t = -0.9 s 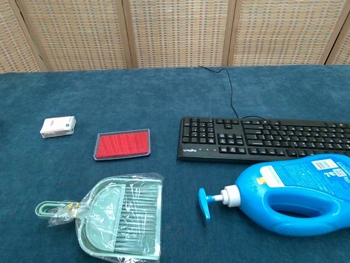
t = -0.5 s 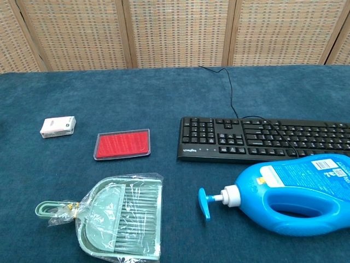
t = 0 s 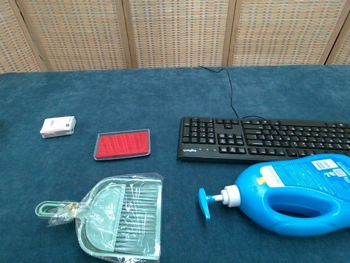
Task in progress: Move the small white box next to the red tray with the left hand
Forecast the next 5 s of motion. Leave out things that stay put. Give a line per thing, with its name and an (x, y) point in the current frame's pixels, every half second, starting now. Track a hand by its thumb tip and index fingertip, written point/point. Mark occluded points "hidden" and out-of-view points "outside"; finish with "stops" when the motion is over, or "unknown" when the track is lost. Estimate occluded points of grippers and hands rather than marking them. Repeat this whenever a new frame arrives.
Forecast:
small pink and white tissue pack: (58, 127) (58, 127) (58, 127) (58, 127) (58, 127) (58, 127) (61, 125) (84, 106) (111, 110) (126, 117) (131, 122)
five-fingered robot hand: outside outside (0, 110)/(20, 59) (21, 120)/(38, 84) (41, 131)/(55, 104) (49, 138)/(60, 114) (56, 132)/(60, 117) (80, 114)/(83, 98) (106, 117)/(109, 102) (121, 124)/(124, 108) (126, 126)/(135, 101)

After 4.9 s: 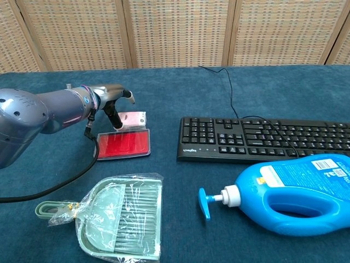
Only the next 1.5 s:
five-fingered robot hand: (126, 127)/(134, 103) (129, 121)/(137, 91) (83, 104)/(92, 55) outside

